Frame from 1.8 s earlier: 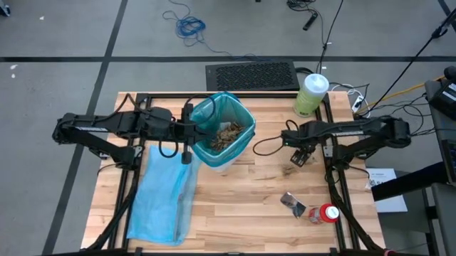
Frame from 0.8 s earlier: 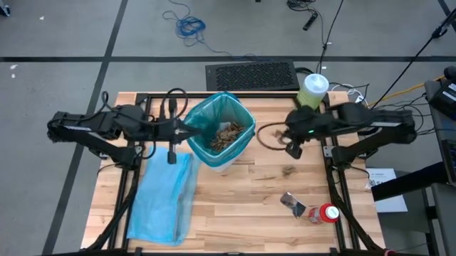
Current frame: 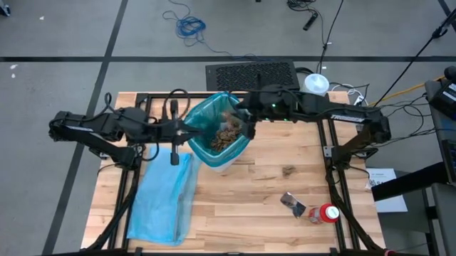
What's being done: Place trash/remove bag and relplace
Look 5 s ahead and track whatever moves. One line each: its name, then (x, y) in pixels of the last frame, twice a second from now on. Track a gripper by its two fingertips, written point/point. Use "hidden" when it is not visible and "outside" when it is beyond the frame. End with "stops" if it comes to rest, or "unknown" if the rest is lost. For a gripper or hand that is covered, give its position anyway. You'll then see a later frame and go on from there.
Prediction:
red bottle with white cap: (323, 214) (323, 214) (323, 214) (323, 214) (323, 214) (322, 215) (321, 216) (316, 216) (306, 210) (292, 198) (285, 192)
silver foil wrapper: (293, 205) (293, 205) (293, 205) (293, 205) (293, 205) (293, 205) (293, 205) (291, 203) (284, 199) (269, 191) (264, 188)
large brown scrap clump: (230, 120) (229, 125) (228, 130) stops
robot's left gripper: (206, 132)/(206, 132) (209, 148)/(209, 148) (212, 149)/(212, 149) (212, 149)/(212, 149) (212, 149)/(212, 149) (213, 154)/(213, 154) (214, 154)/(214, 154) (214, 154)/(214, 154) (213, 158)/(213, 158) stops
robot's right gripper: (232, 114)/(234, 108) (264, 124)/(264, 122) (301, 177)/(301, 176) (320, 210)/(325, 200) (326, 228)/(337, 214) (326, 230)/(337, 217) (325, 229)/(333, 215) (323, 226)/(328, 214) (311, 219)/(317, 206) (295, 205)/(300, 190) (286, 194)/(291, 178)

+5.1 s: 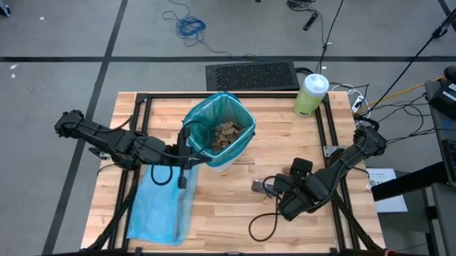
white plastic bin: (221, 133) (221, 133) (221, 133) (221, 133) (221, 133) (221, 133) (221, 133) (213, 126) stops
teal bin liner: (222, 129) (222, 129) (222, 129) (222, 129) (222, 129) (222, 129) (222, 129) (212, 120) (210, 118) stops
red bottle with white cap: (284, 191) (282, 190) (282, 190) (281, 189) (281, 189) (272, 192) (255, 173) (238, 142) (227, 112) (221, 112) (217, 120)
silver foil wrapper: (264, 188) (264, 188) (263, 188) (263, 187) (263, 187) (249, 189) stops
large brown scrap clump: (228, 130) (228, 130) (228, 131) (228, 131) (228, 132) (228, 132) (228, 132) (221, 125) (219, 124) hidden hidden
robot's right gripper: (286, 192)/(290, 177) (286, 191)/(289, 176) (289, 193)/(289, 177) (297, 190)/(294, 177) (296, 187)/(295, 180) (288, 192)/(287, 184) (274, 180)/(274, 170) (256, 145)/(258, 136) (245, 116)/(248, 107) (236, 113)/(240, 100) (249, 116)/(254, 102)

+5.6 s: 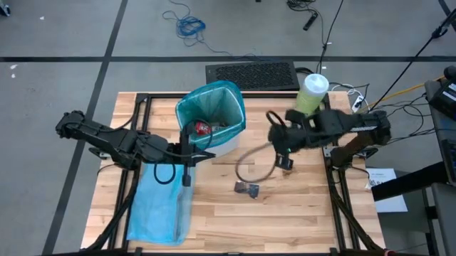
small brown scrap clump: (289, 171) hidden hidden hidden (264, 180) (244, 152) (224, 120) (216, 124) stops
robot's left gripper: (216, 156)/(216, 156) (215, 149)/(215, 149) (214, 142)/(214, 146) (213, 141)/(214, 147) (209, 135)/(209, 139) (208, 135)/(208, 139) (213, 147)/(212, 152) (225, 161)/(223, 170) (237, 183)/(235, 191) (241, 179)/(240, 186) (241, 176)/(240, 182)
robot's right gripper: (275, 142)/(275, 142) (286, 166)/(286, 166) (287, 173)/(290, 167) (282, 174)/(285, 169) (262, 181)/(262, 181) (245, 125)/(245, 125) (224, 112)/(225, 108) (240, 112)/(242, 105) (280, 120)/(280, 120) (278, 128)/(278, 128) (277, 130)/(277, 130)

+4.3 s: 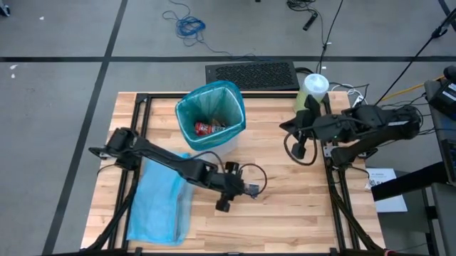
silver foil wrapper: (247, 189) (247, 189) (247, 189) (249, 190) (256, 195) (254, 175) (242, 155) (227, 137) (216, 122) stops
robot's left gripper: (241, 185)/(240, 193) (241, 180)/(239, 187) (238, 179)/(237, 185) (239, 182)/(239, 187) (245, 189)/(245, 189) (246, 179)/(246, 179) (221, 126)/(221, 126) (203, 103)/(203, 103) (203, 101)/(206, 107) (173, 80)/(173, 80) (191, 87)/(191, 87)
robot's right gripper: (280, 126)/(280, 126) (277, 130)/(277, 130) (278, 130)/(278, 130) (278, 133)/(278, 133) (278, 135)/(278, 135) (280, 135)/(280, 135) (281, 135)/(281, 135) (281, 135)/(281, 135) (280, 135)/(280, 135) (275, 111)/(275, 111) (268, 104)/(268, 104)

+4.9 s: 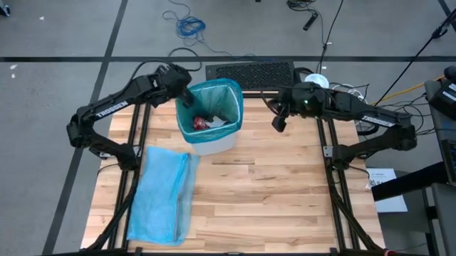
white plastic bin: (210, 118) (220, 128) (229, 138) (237, 146) stops
teal bin liner: (209, 111) (219, 123) (229, 135) (237, 144) stops
red bottle with white cap: (209, 124) (218, 136) (227, 148) (234, 157) stops
silver foil wrapper: (216, 122) (224, 133) (233, 145) (239, 154) stops
robot's left gripper: (183, 84)/(183, 84) (211, 102)/(211, 102) (218, 110)/(218, 110) (201, 104)/(201, 104) (197, 117)/(197, 117) (195, 115)/(195, 115) (197, 118)/(197, 118) (198, 119)/(198, 119) (198, 119)/(198, 119) (198, 119)/(198, 119) (198, 115)/(198, 115)
robot's right gripper: (267, 103)/(267, 103) (267, 112)/(267, 112) (262, 109)/(262, 108) (255, 115)/(258, 107) (253, 106)/(253, 106) (253, 108)/(253, 108) (256, 111)/(261, 103) (251, 109)/(253, 106) (252, 111)/(253, 109) (254, 114)/(256, 111) (248, 111)/(248, 111)

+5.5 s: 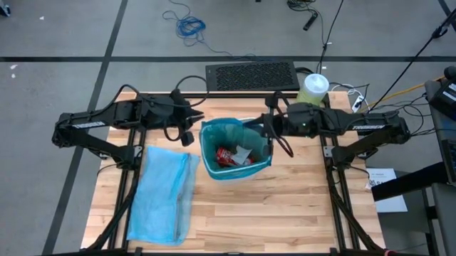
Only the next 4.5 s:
robot's left gripper: (203, 114)/(204, 117) (219, 113)/(221, 122) (214, 108)/(214, 108) (208, 108)/(208, 108) (207, 108)/(207, 108) (207, 108)/(207, 108) (207, 117)/(207, 117) (206, 120)/(206, 120) stops
robot's right gripper: (243, 124)/(243, 124) (242, 125)/(242, 125) (245, 119)/(245, 119) (252, 124)/(253, 119) (256, 178)/(256, 170) (237, 172)/(238, 169) (239, 169)/(239, 169) (248, 159)/(249, 157) (240, 177)/(240, 173) (231, 171)/(232, 167)

